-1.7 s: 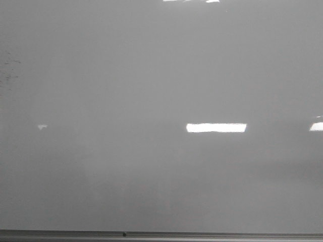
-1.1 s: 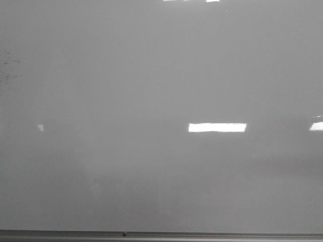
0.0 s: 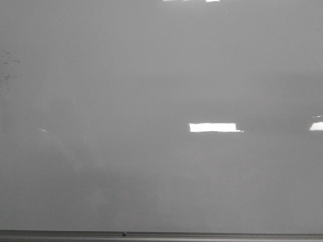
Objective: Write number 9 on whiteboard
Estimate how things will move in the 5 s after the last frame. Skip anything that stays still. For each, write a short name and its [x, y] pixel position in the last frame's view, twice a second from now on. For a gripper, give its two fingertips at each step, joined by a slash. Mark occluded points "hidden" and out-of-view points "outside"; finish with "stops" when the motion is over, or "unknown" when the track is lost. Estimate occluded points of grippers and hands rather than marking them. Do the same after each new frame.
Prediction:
whiteboard marker with black end and taped red magnet: hidden hidden hidden hidden [9, 58] [46, 68] [66, 55] [90, 40] [140, 38] [191, 35] [191, 50]
robot's left gripper: outside outside outside/[9, 102] outside outside/[0, 75] [36, 85]/[34, 88] [68, 60]/[63, 62] [72, 57]/[68, 59] [67, 43]/[61, 43] outside outside
robot's right gripper: outside outside outside outside outside outside outside outside/[139, 5] [207, 51]/[210, 56] [223, 16]/[232, 22] [208, 34]/[217, 38]

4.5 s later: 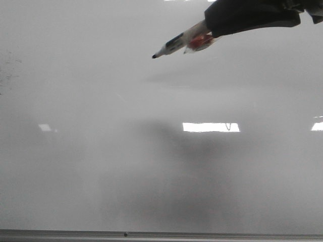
whiteboard marker with black end and taped red magnet: [194, 35] [190, 51] [154, 79] [184, 55] [183, 42] [164, 40] [128, 34] [91, 29] [68, 30] [48, 31] hidden
robot's left gripper: outside outside outside outside outside outside outside [49, 17]/[46, 12] [57, 14]/[56, 12] [47, 41]/[47, 41] outside
robot's right gripper: [226, 14]/[235, 20] [207, 36]/[216, 40] [173, 63]/[181, 67] [200, 35]/[208, 39] [199, 21]/[207, 25] [188, 66]/[196, 69] [179, 62]/[188, 65] outside outside outside outside

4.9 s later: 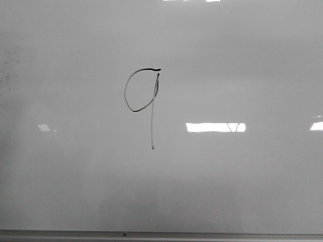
whiteboard marker with black end and taped red magnet: hidden [0, 89] [0, 97] stops
robot's left gripper: outside outside outside outside/[1, 99] outside outside outside outside outside stops

